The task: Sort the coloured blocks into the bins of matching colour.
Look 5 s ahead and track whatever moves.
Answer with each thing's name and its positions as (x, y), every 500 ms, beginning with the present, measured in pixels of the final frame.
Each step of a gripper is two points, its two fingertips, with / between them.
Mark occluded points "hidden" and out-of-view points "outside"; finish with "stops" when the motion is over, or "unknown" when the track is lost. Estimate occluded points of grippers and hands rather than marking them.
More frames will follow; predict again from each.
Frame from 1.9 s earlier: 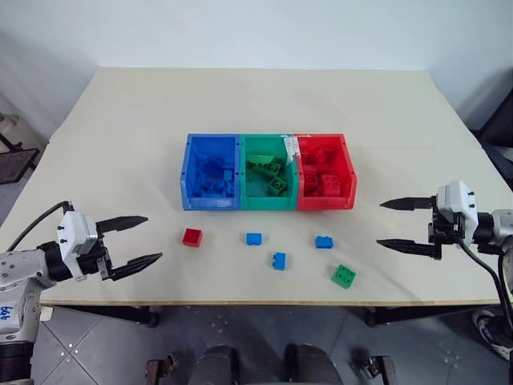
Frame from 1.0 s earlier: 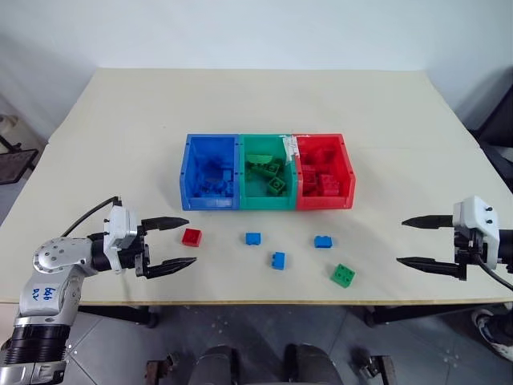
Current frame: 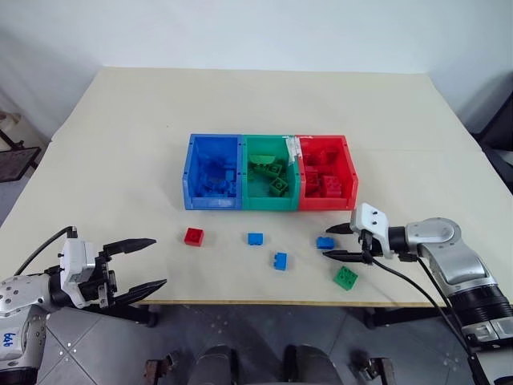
blue toy block: (325, 243) (322, 229) (264, 195) (206, 161) (201, 174) (204, 173) stops
green toy block: (345, 278) (345, 278) (341, 276) (337, 275) (339, 276) (340, 276) (343, 277) (343, 271) (333, 239) (292, 191) (262, 178)
left gripper: (156, 241)/(168, 280) (158, 234)/(169, 274) (158, 232)/(171, 270) (158, 229)/(172, 266) (162, 223)/(177, 259) (165, 223)/(178, 259) (168, 228)/(180, 265) (169, 233)/(182, 271) (169, 229)/(183, 266) (171, 222)/(185, 258) (170, 218)/(185, 254)
right gripper: (325, 230)/(322, 253) (327, 225)/(321, 237) (270, 190)/(263, 203) (212, 156)/(205, 170) (271, 179)/(267, 210) (341, 220)/(344, 258) (349, 249)/(356, 288) (335, 256)/(341, 285) (328, 229)/(327, 251) (294, 174)/(287, 200) (286, 163)/(281, 196)

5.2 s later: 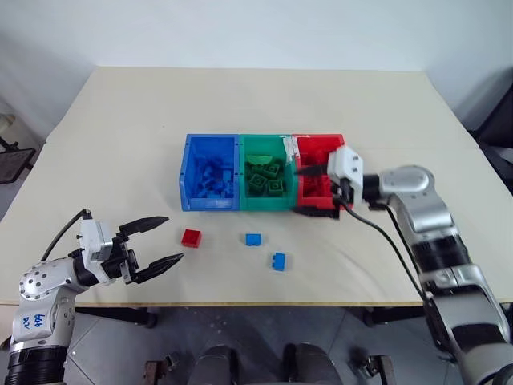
blue toy block: (278, 262) (278, 261) (278, 261) (277, 261) (269, 243) (232, 183) (203, 188) (204, 184) stops
left gripper: (169, 218)/(184, 253) (167, 218)/(182, 254) (164, 220)/(179, 256) (162, 222)/(177, 258) (161, 222)/(176, 258) (159, 221)/(176, 257) (158, 220)/(177, 255) (161, 216)/(179, 252) (160, 225)/(175, 261) (158, 231)/(173, 267) (154, 235)/(170, 271)
right gripper: (295, 172)/(291, 209) (296, 207)/(294, 244) (287, 227)/(286, 264) (276, 245)/(275, 276) (265, 235)/(264, 253) (233, 167)/(227, 190) (208, 144)/(198, 181) (240, 152)/(233, 191) (293, 195)/(291, 232) (286, 217)/(285, 249) (263, 218)/(262, 239)

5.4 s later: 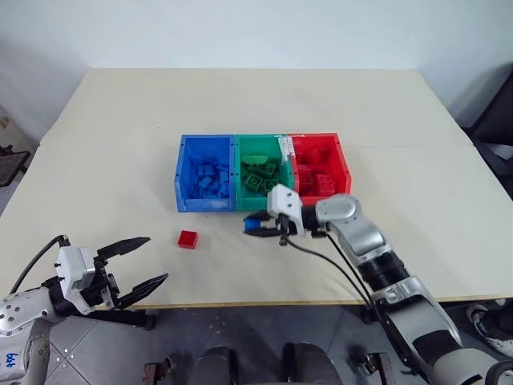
blue toy block: (201, 172) (199, 173) (197, 173) (196, 173) (201, 172) (210, 170) (212, 169) (215, 168) (217, 168) (220, 167) (222, 167)
green toy block: (253, 183) (250, 183) (248, 184) (248, 183) (252, 183) (261, 182) (263, 182) (266, 182) (268, 182) (271, 181) hidden
blue toy block: (205, 183) (205, 185) (204, 188) (204, 188) (209, 186) (218, 184) (220, 184) (223, 184) (225, 184) (228, 183) (230, 182)
blue toy block: (252, 225) (219, 194) (196, 178) (196, 178) (200, 176) (209, 174) (211, 174) (214, 173) (216, 173) (219, 172) (221, 172)
red toy block: (188, 240) (185, 241) (184, 241) (184, 241) (188, 240) (194, 237) (196, 237) (199, 237) (222, 233) (303, 194) (336, 165)
left gripper: (151, 238)/(168, 274) (144, 234)/(163, 270) (143, 230)/(163, 264) (135, 232)/(163, 259) (115, 278)/(152, 297) (136, 257)/(170, 280) (176, 230)/(204, 249) (196, 226)/(220, 243) (218, 226)/(238, 236) (298, 186)/(320, 199) (330, 153)/(352, 171)
right gripper: (244, 219)/(243, 232) (219, 163)/(210, 185) (211, 128)/(200, 157) (305, 187)/(307, 219) (348, 199)/(351, 230) (337, 196)/(341, 228) (343, 206)/(349, 240) (349, 206)/(353, 240) (357, 203)/(360, 236) (376, 204)/(375, 235) (379, 204)/(374, 236)

